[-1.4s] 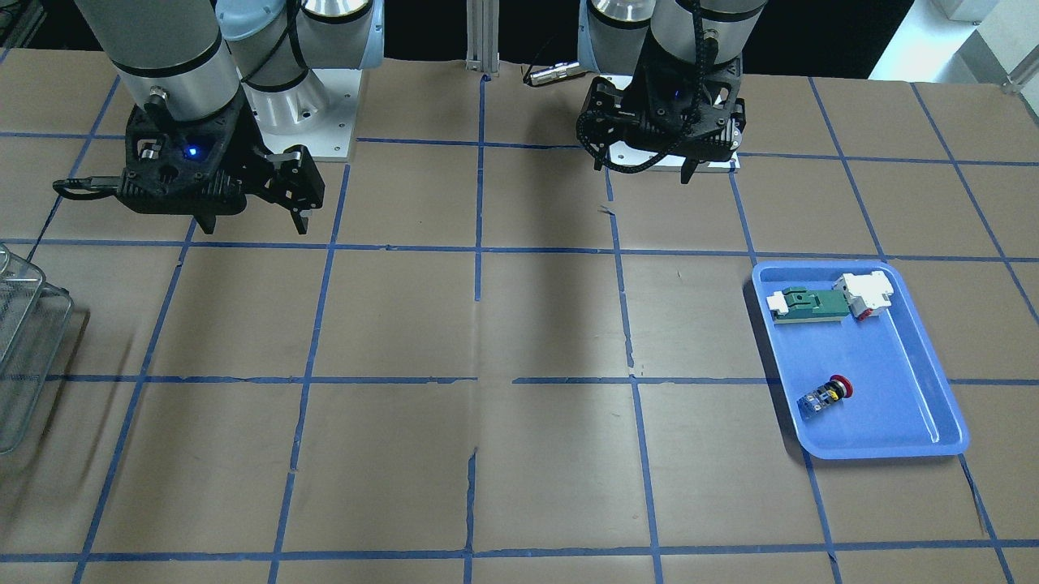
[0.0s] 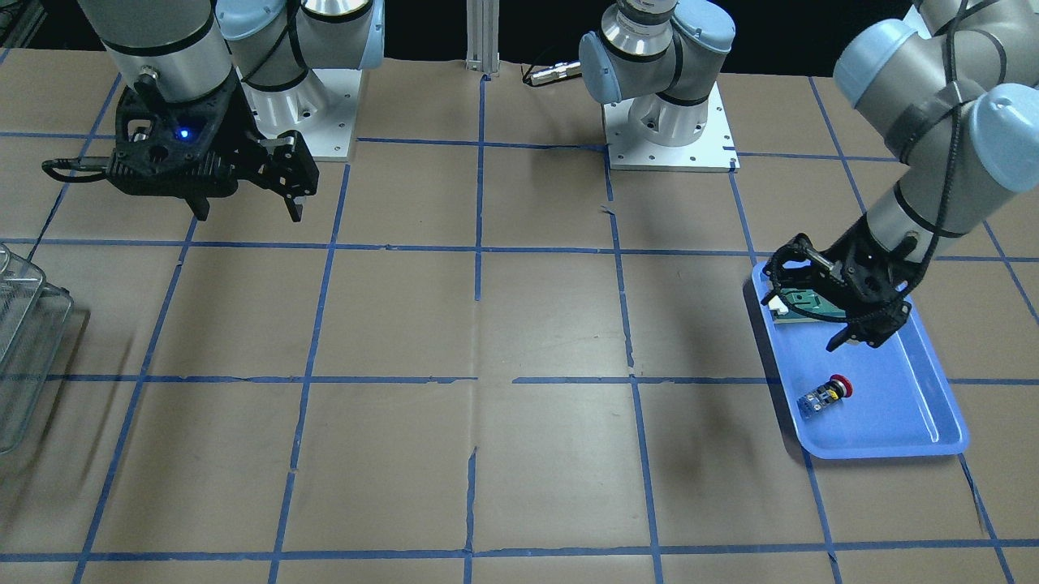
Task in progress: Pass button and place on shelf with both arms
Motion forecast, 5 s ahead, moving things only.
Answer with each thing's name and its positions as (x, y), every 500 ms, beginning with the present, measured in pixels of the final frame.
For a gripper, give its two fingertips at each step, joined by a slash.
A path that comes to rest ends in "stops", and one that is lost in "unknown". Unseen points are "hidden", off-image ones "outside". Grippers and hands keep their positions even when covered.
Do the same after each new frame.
red-capped push button: (826, 394) (826, 394) (826, 394) (826, 394) (826, 394) (826, 394) (835, 393) (844, 391) (793, 370) (664, 328) (535, 285)
robot's left gripper: (824, 342)/(765, 302) (879, 392)/(827, 343) (876, 410)/(834, 359) (856, 397)/(821, 348) (846, 404)/(812, 355) (842, 409)/(809, 361) (833, 404)/(813, 375) (844, 400)/(829, 378) (798, 382)/(787, 355) (646, 340)/(646, 311) (494, 290)/(502, 261)
robot's right gripper: (296, 220)/(211, 219) (302, 193)/(217, 193) (310, 199)/(225, 199) (311, 201)/(226, 202) (310, 200)/(225, 203) (306, 200)/(219, 206) (304, 202)/(217, 207) (302, 197)/(214, 203) (298, 188)/(207, 201) (288, 179)/(201, 213) (258, 148)/(186, 204)

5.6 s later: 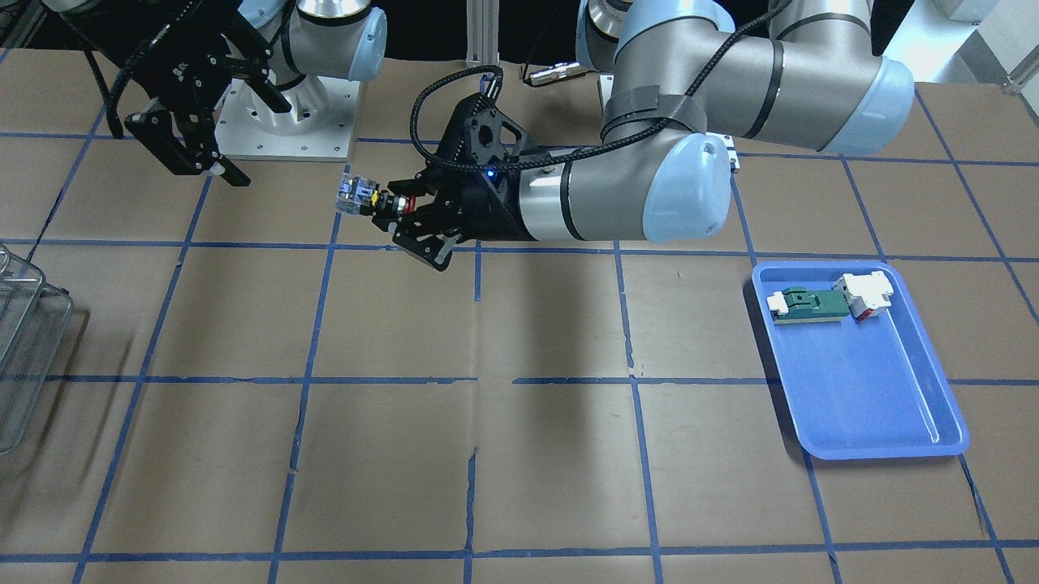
red-capped push button: (372, 200) (350, 172) (332, 148) (325, 136) (324, 127) (323, 118) (281, 129) (217, 151) hidden hidden hidden
robot's left gripper: (379, 221)/(392, 191) (348, 189)/(363, 160) (335, 168)/(351, 140) (327, 156)/(344, 128) (326, 148)/(343, 120) (324, 149)/(344, 116) (325, 169)/(360, 100) (378, 198)/(391, 118) (491, 255)/(481, 175) (586, 262)/(559, 184) (677, 234)/(626, 165)
robot's right gripper: (282, 115)/(242, 182) (300, 110)/(271, 177) (311, 103)/(284, 170) (318, 99)/(292, 167) (320, 103)/(301, 158) (319, 114)/(310, 138) (319, 114)/(310, 138) (225, 143)/(210, 166) (51, 230)/(28, 253) outside outside

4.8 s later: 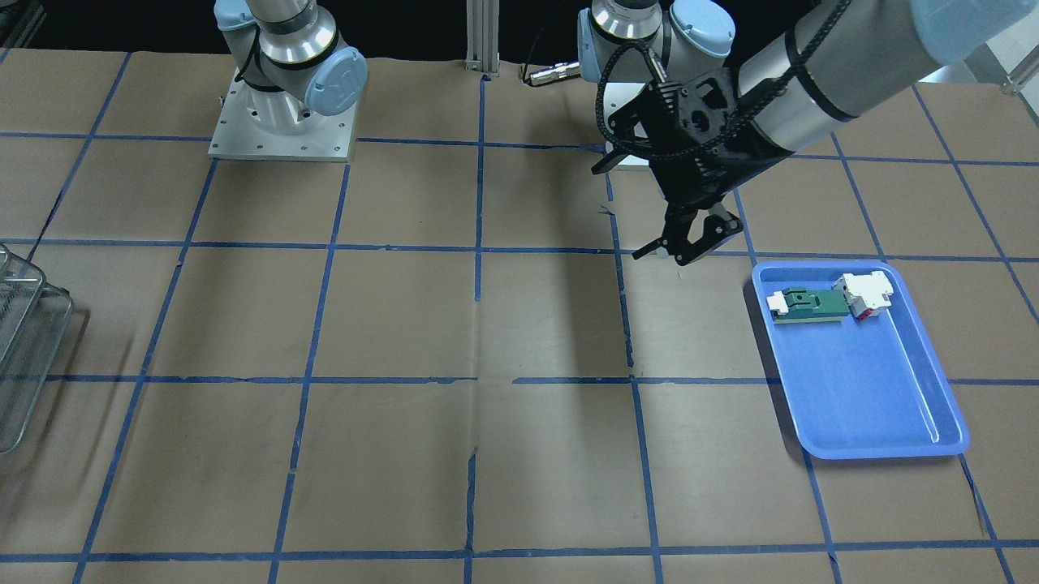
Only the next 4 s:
robot's left gripper: (642, 249)/(603, 173) (700, 215)/(637, 157) (718, 190)/(645, 156) (727, 195)/(652, 177) (708, 208)/(630, 199) (713, 213)/(631, 205) (717, 201)/(637, 194) stops
robot's right gripper: outside outside outside outside (161, 229)/(66, 250) (282, 211)/(194, 216) (293, 197)/(206, 193) stops

